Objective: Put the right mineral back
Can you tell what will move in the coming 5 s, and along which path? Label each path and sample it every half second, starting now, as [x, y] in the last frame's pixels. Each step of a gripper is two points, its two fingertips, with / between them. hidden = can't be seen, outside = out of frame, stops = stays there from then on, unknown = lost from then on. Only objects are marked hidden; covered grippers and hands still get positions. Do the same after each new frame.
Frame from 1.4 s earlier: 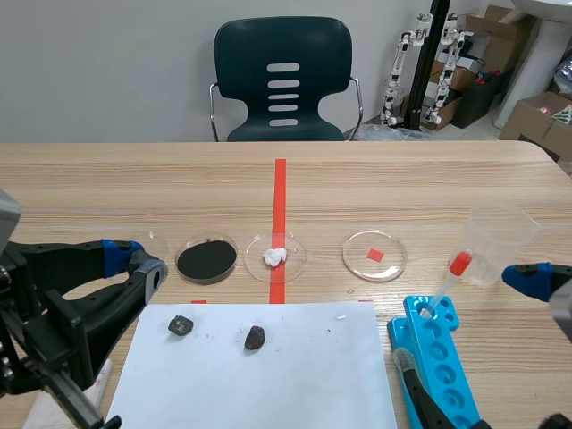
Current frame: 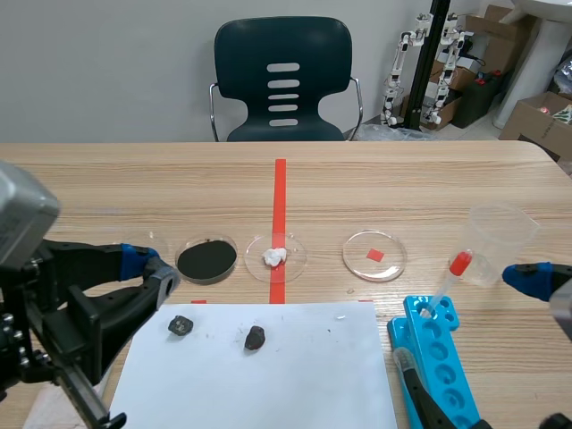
dark mineral rock: [155, 266] hidden hidden hidden hidden hidden hidden hidden [313, 321] stops
robot's left gripper: [163, 261]/[174, 270] [267, 268]/[277, 278] [293, 263]/[303, 269] [293, 293]/[303, 297] [316, 309]/[326, 313] [326, 313]/[336, 317] [323, 317]/[333, 321] [317, 316]/[338, 323] [299, 302]/[360, 324] [289, 275]/[356, 299] [291, 273]/[358, 296]

